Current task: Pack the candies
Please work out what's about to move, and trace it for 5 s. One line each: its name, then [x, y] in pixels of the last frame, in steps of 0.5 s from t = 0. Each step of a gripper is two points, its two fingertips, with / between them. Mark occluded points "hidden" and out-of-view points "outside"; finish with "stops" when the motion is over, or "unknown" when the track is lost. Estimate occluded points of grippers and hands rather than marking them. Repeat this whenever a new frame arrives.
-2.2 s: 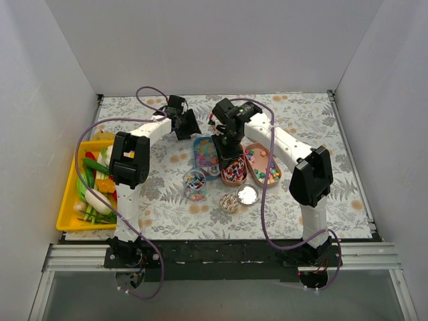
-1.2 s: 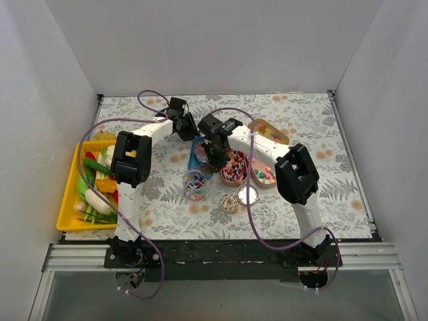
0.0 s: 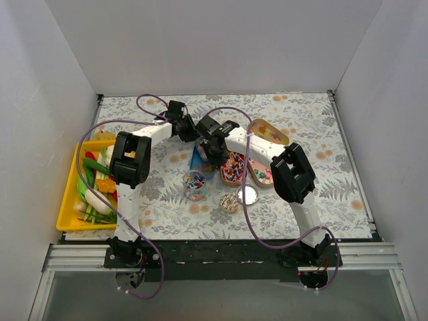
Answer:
metal scoop: [205, 151] [205, 149] [206, 149] [207, 152] [209, 155] [211, 158] [204, 176] [197, 192] [199, 193] [201, 195] [203, 198]
robot's left gripper: [198, 140]/[201, 137] [198, 140]/[202, 138] [198, 141]/[202, 139] [200, 143]/[203, 141] [200, 144]/[203, 142] [188, 143]/[198, 138] [171, 135]/[190, 125] [164, 149]/[184, 139] [161, 147]/[182, 136] stops
robot's right gripper: [215, 168]/[216, 168] [218, 168]/[219, 168] [219, 168]/[220, 168] [221, 172]/[222, 171] [223, 173]/[224, 172] [226, 178]/[228, 177] [223, 202]/[224, 201] [215, 211]/[216, 210] [216, 209]/[217, 208] [217, 209]/[218, 209] [217, 213]/[218, 212]

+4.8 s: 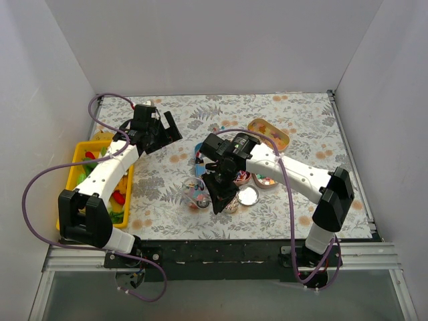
metal scoop: [203, 197] [204, 199] [205, 199] [236, 168] [268, 136] [277, 130] [278, 133] [279, 136] [280, 138] [283, 139] [287, 153]
tan tray of yellow candies: [268, 135] [268, 135] [268, 135] [268, 135] [268, 135] [268, 135] [268, 135] [269, 136] [271, 138] [276, 145] [285, 160]
robot's left gripper: [160, 146]/[181, 136] [160, 146]/[181, 136] [160, 146]/[181, 136] [167, 140]/[187, 131] [194, 128]/[213, 120] [222, 126]/[236, 121] [238, 121]/[250, 119] [245, 132]/[255, 131] [250, 132]/[256, 132] [258, 134]/[261, 134] [269, 144]/[271, 145]
robot's right gripper: [216, 212]/[217, 211] [216, 211]/[217, 211] [217, 210]/[218, 210] [244, 184]/[245, 185] [271, 155]/[272, 155] [282, 149]/[283, 150] [281, 154]/[282, 154] [282, 158]/[284, 158] [283, 159]/[285, 159] [286, 160]/[287, 160] [292, 172]/[293, 172]

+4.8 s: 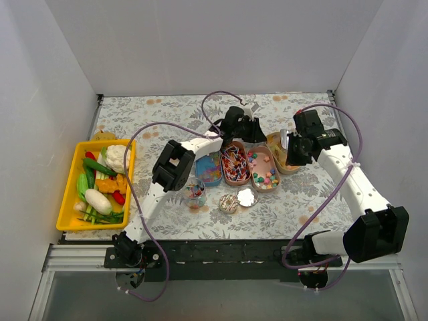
metal scoop: [286, 142] [289, 166] [288, 183] [288, 182] [287, 181] [287, 182] [286, 176] [285, 167] [286, 165] [287, 163] [288, 163]
tan tray of yellow candies: [283, 153] [288, 168] [290, 173] [289, 173] [289, 173] [289, 174] [291, 176] stops
pink tray of colourful candies: [263, 169] [264, 174] [265, 178] stops
robot's left gripper: [264, 139]/[267, 140] [273, 149]/[275, 150] [275, 155]/[282, 159] [272, 149]/[284, 154] [270, 137]/[280, 139] [277, 145]/[287, 148] [279, 147]/[286, 150] stops
robot's right gripper: [289, 163]/[290, 163] [292, 185]/[294, 185] [293, 201]/[294, 201] [292, 197]/[293, 197] [290, 198]/[291, 198] [289, 195]/[290, 195] [290, 193]/[291, 194] [289, 187]/[290, 187] [291, 192]/[292, 192] [294, 189]/[295, 189] [293, 193]/[294, 193]

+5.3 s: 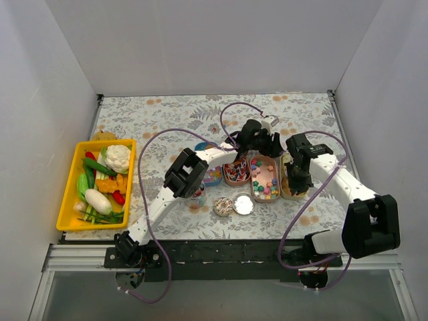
metal scoop: [289, 164] [291, 162] [291, 159] [275, 159] [229, 170] [199, 191] [199, 201] [202, 203] [200, 202] [205, 186] [230, 146]
robot's left gripper: [278, 150]/[285, 154] [277, 152]/[285, 156] [274, 150]/[284, 155] [234, 112]/[246, 112] [182, 120]/[202, 114] [166, 138]/[187, 130] [162, 146]/[184, 139] [160, 146]/[182, 139] [159, 146]/[181, 139] stops
robot's right gripper: [294, 194]/[295, 194] [295, 192]/[296, 192] [295, 189]/[297, 189] [285, 185]/[287, 184] [238, 201]/[239, 200] [215, 214]/[216, 214] [218, 222]/[219, 221] [215, 223]/[216, 223] [211, 220]/[212, 220] [209, 211]/[210, 211] [242, 168]/[243, 168]

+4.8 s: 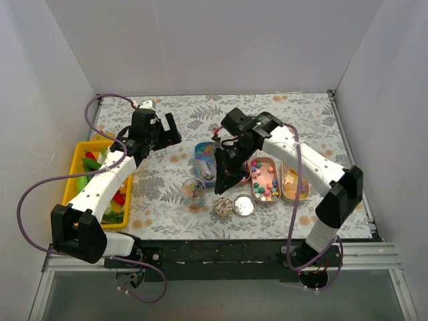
metal scoop: [208, 172] [249, 125] [260, 122] [260, 123] [260, 123] [260, 123] [261, 123] hidden hidden hidden hidden
round silver lid: [243, 205] [243, 205] [243, 205] [243, 205] [243, 205] [243, 205] [243, 201] [241, 175] [238, 149] [220, 130] [220, 136]
robot's left gripper: [157, 143]/[180, 135] [157, 145]/[180, 138] [158, 146]/[181, 139] [160, 147]/[182, 140] [160, 148]/[183, 142] [162, 151]/[184, 145] [161, 152]/[184, 146] [162, 152]/[185, 146] [175, 137]/[194, 131] [201, 115]/[202, 124] [201, 122]/[191, 146]
robot's right gripper: [217, 192]/[218, 193] [257, 143]/[258, 143] [263, 132]/[264, 132] [259, 138]/[267, 138] [246, 167]/[252, 165] [242, 214]/[246, 210] [236, 216]/[240, 213] [237, 214]/[237, 214] [233, 154]/[233, 154] [223, 132]/[223, 132] [232, 143]/[232, 143]

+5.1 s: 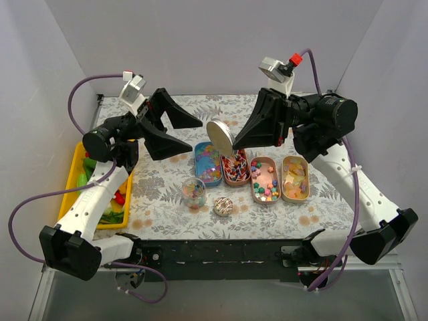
round silver lid: [221, 138] [209, 141] [209, 140] [209, 139] [206, 144] [205, 148] [206, 146] [209, 145] [208, 148] [203, 166] [198, 183]
robot's left gripper: [202, 123]/[192, 146] [208, 130]/[200, 145] [202, 147]/[200, 151] [204, 138]/[204, 140] [201, 147]/[203, 147] [200, 151]/[202, 151] [202, 149]/[204, 148] [206, 147]/[207, 147] [204, 151]/[207, 148] [171, 154]/[191, 143] [161, 186]/[177, 177]
robot's right gripper: [232, 144]/[232, 144] [218, 145]/[218, 145] [218, 147]/[218, 147] [219, 126]/[222, 118] [219, 149]/[231, 146] [214, 161]/[227, 158] [215, 153]/[226, 151] [214, 146]/[223, 144] [216, 144]/[216, 144] [212, 160]/[212, 160] [204, 182]/[204, 182]

